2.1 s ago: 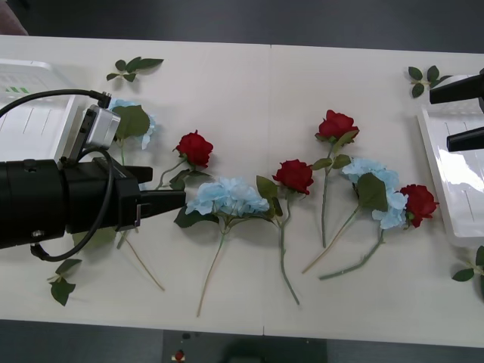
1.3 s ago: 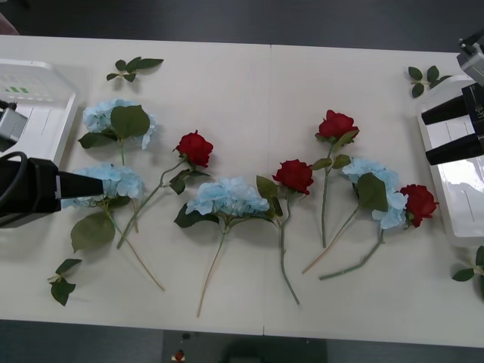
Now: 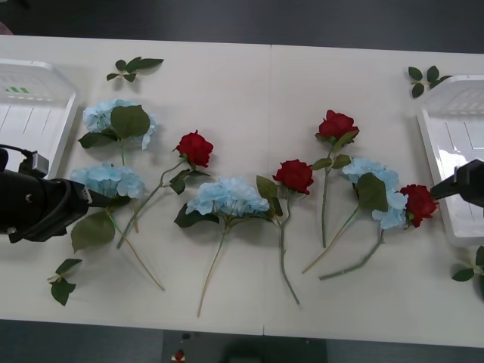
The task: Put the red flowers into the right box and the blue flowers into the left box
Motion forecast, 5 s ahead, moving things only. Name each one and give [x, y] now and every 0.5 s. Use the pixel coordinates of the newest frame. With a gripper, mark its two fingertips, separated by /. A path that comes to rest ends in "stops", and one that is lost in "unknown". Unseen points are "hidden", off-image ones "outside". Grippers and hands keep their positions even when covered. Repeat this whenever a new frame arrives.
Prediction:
blue hydrangea: [109, 215] [109, 215] [109, 215] [109, 215] [100, 207] [85, 195] [25, 138] [9, 129] [6, 134] stops
red rose: [389, 228] [389, 228] [389, 228] [389, 228] [389, 228] [389, 228] [389, 228] [412, 217] [441, 203] [458, 195] hidden
robot's left gripper: [105, 204]/[68, 228] [114, 203]/[77, 225] [132, 215]/[96, 234] [130, 217]/[96, 234] [111, 224]/[110, 224] [93, 209]/[93, 209] [16, 145]/[16, 145] outside outside outside [57, 104]/[18, 120]
robot's right gripper: [435, 197]/[482, 215] [415, 230]/[464, 249] [388, 225]/[435, 240] [379, 231]/[423, 245] [375, 232]/[417, 245] [367, 225]/[408, 238] [371, 225]/[403, 236] [388, 234]/[389, 234] [414, 223]/[415, 223] outside outside

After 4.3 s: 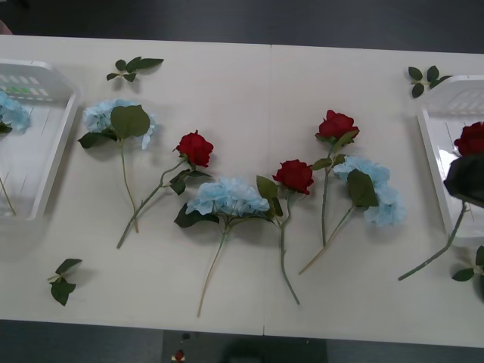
blue hydrangea: [121, 151] [121, 151] [121, 151] [121, 151] [121, 151] [121, 151] [121, 151] [118, 142] [28, 85] hidden [2, 151]
red rose: [458, 195] hidden hidden hidden hidden [479, 133] stops
robot's left gripper: outside [21, 91]/outside [96, 122]/[59, 137] [121, 160]/[83, 167] [134, 146]/[97, 155] [143, 153]/[108, 160] [134, 161]/[122, 163] [127, 155]/[127, 155] [30, 88]/[29, 89] outside outside
robot's right gripper: [460, 195]/[460, 195] outside outside outside outside outside [444, 182]/[481, 204] [383, 210]/[419, 230] [330, 221]/[366, 236] [335, 209]/[371, 221] [340, 215]/[376, 227]

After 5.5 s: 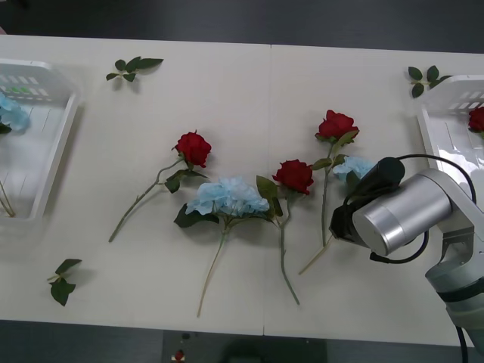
blue hydrangea: [358, 203] [358, 204] [354, 204] [354, 206] [356, 208] [366, 186] [382, 146] [385, 96] [385, 70] [403, 136] [398, 187]
red rose: [169, 177] [169, 177] [169, 177] [169, 177] [169, 177] [168, 177] [168, 178] [165, 169] [190, 128] [254, 89] [290, 77]
robot's left gripper: outside [44, 118]/outside [143, 139]/[101, 136] [190, 179]/[152, 169] [196, 164]/[158, 152] [186, 170]/[150, 161] [172, 166]/[165, 164] [167, 154]/[167, 154] [184, 120]/[183, 120] [256, 56]/[256, 56] [295, 50]/[295, 50]
robot's right gripper: [333, 227]/[369, 238] [332, 226]/[367, 236] [331, 228]/[365, 238] [327, 229]/[351, 237] [339, 233]/[339, 233] [365, 220]/[365, 220] [379, 195]/[380, 195] [375, 155]/[376, 155] [356, 119]/[356, 119] [438, 165]/[441, 165] [419, 180]/[453, 185]

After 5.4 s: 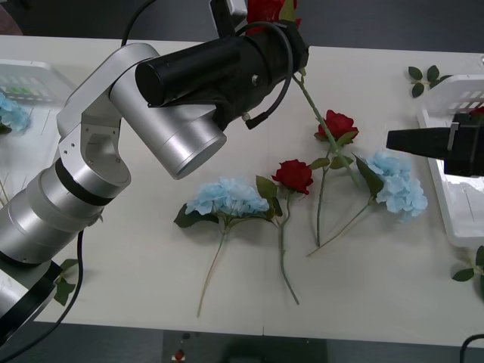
red rose: [299, 76] [296, 73] [296, 72] [297, 72] [298, 71] [325, 72] [411, 80] hidden hidden hidden [477, 130]
robot's left gripper: [293, 47]/[293, 47] [289, 43]/[289, 43] [288, 42]/[288, 42] [288, 41]/[287, 42] [295, 35]/[280, 47] [310, 21]/[268, 59] [264, 62]/[226, 89] [207, 176]/[168, 179] [186, 252]/[142, 249] [223, 255]/[180, 248] [237, 241]/[198, 232]
robot's right gripper: [392, 139]/[412, 146] [339, 124]/[360, 131] [306, 111]/[328, 123] [310, 114]/[319, 119] [313, 115]/[314, 116] [326, 115]/[327, 115] [460, 126]/[461, 126] outside outside outside outside

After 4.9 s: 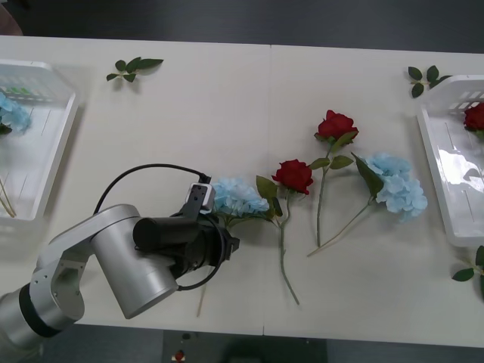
blue hydrangea: [224, 230] [224, 230] [224, 230] [200, 210] [140, 162] [80, 113] [48, 105] [35, 125] [24, 141] stops
robot's left gripper: [236, 242]/[196, 234] [243, 242]/[205, 231] [238, 245]/[201, 231] [222, 242]/[214, 239] [216, 233]/[215, 233] [127, 153]/[126, 153] outside outside outside [17, 103]/outside [73, 146]/[23, 144]
robot's right gripper: outside [432, 198]/[470, 227] [373, 215]/[409, 242] [363, 220]/[399, 243] [356, 218]/[389, 242] [335, 213]/[367, 234] [339, 216]/[371, 237] [351, 226]/[354, 228] [352, 227]/[353, 227] [348, 209]/[358, 215] [337, 208]/[369, 228]

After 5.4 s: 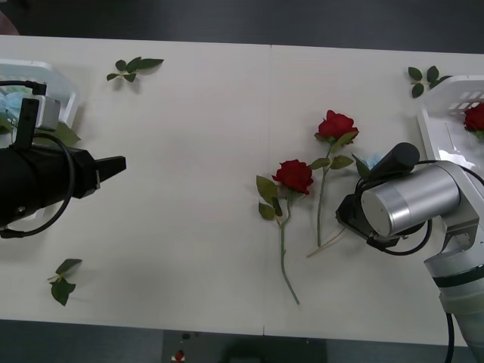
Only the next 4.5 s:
blue hydrangea: [380, 198] [380, 198] [379, 199] [380, 191] [384, 168] [375, 132] [339, 94] [304, 57] [259, 57] [253, 62]
robot's left gripper: [119, 162]/[78, 155] [163, 180]/[127, 154] [170, 194]/[141, 161] [168, 188]/[146, 158] [162, 197]/[145, 161] [162, 198]/[147, 162] [162, 197]/[148, 162] [162, 197]/[149, 162] [177, 202]/[168, 168] [220, 195]/[205, 169]
robot's right gripper: [340, 216]/[371, 236] [336, 219]/[366, 238] [326, 221]/[355, 240] [335, 227]/[345, 233] [348, 214]/[348, 214] [354, 174]/[355, 175] [327, 146]/[327, 146] [279, 102]/[279, 102] [233, 103]/[233, 103] [229, 110]/[229, 110]

